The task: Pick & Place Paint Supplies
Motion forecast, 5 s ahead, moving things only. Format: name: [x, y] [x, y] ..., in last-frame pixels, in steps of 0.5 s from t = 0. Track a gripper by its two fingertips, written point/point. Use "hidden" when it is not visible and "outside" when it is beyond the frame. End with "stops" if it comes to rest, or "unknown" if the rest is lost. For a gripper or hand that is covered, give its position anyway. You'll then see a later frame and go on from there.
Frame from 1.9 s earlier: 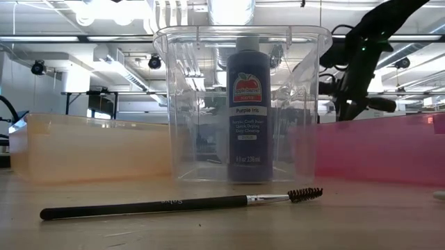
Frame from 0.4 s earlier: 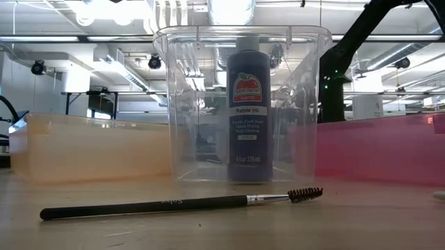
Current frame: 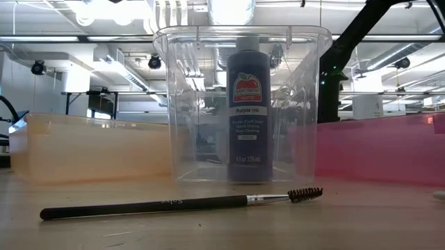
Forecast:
small pink plastic item: hidden hidden hidden hidden hidden [347, 112] [365, 104] hidden hidden hidden hidden
robot's right gripper: [319, 154]/[327, 155] [314, 158]/[322, 158] [316, 164]/[323, 164] [325, 166]/[325, 166] [327, 145]/[327, 145] [334, 101]/[334, 101] [363, 110]/[363, 110] [369, 128]/[369, 128] [367, 126]/[368, 127] [360, 125]/[371, 129] [341, 108]/[359, 117]

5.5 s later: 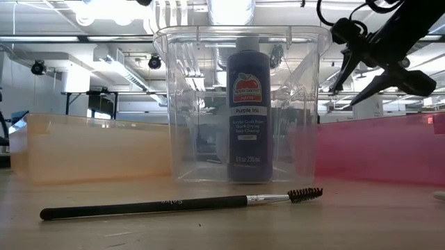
robot's left gripper: outside [161, 50]/[162, 46] [147, 102]/[144, 102] [139, 140]/[135, 139] [136, 156]/[132, 156] [140, 157]/[137, 159] [133, 166]/[132, 166] [149, 123]/[149, 123] outside outside outside
robot's right gripper: [333, 92]/[349, 103] [328, 86]/[343, 98] [330, 86]/[345, 99] [327, 84]/[343, 97] [326, 83]/[341, 96] [326, 82]/[341, 96] [327, 82]/[343, 95] [324, 79]/[339, 93] [316, 62]/[328, 78] outside outside

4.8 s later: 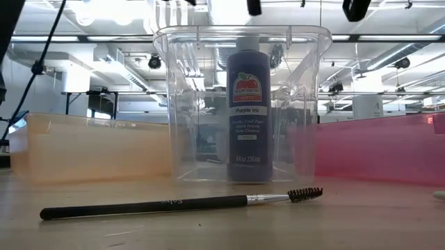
translucent pink-handled brush: hidden hidden hidden hidden hidden hidden hidden [384, 84] [391, 105] hidden hidden
robot's right gripper: outside outside outside outside outside outside outside [421, 69]/[421, 70] [409, 107]/[409, 107] [387, 128]/[387, 128] [368, 126]/[369, 126]

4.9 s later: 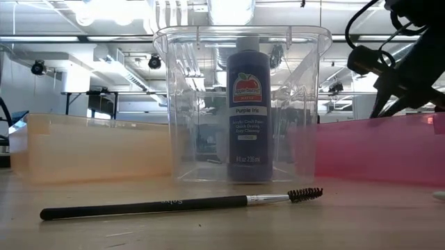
robot's left gripper: outside outside outside outside [125, 39]/[131, 20] outside/[5, 25] outside outside outside outside outside
robot's right gripper: [369, 126]/[369, 126] [350, 114]/[366, 125] [325, 75]/[341, 96] [310, 24]/[316, 50] outside/[311, 19] outside/[311, 14] outside/[310, 9] stops

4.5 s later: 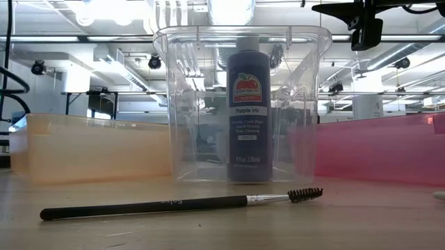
thin teal paintbrush: hidden hidden hidden hidden hidden hidden hidden hidden [40, 49] [84, 69] [123, 100]
robot's left gripper: outside outside outside outside outside outside outside outside outside [109, 65]/[109, 64] [123, 100]/[123, 100]

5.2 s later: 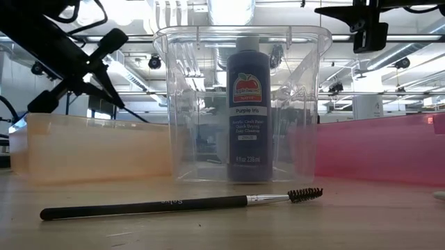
robot's left gripper: [124, 105]/[124, 105] [120, 110]/[127, 102] [136, 86]/[142, 77] [153, 34]/[156, 21] [153, 34]/[155, 21] [151, 38]/[153, 25] [150, 36]/[152, 23] stops
robot's right gripper: outside/[314, 9] outside/[314, 13] outside outside outside outside outside/[440, 156] outside/[439, 188] outside/[436, 202] outside/[443, 201] [442, 132]/[441, 133]

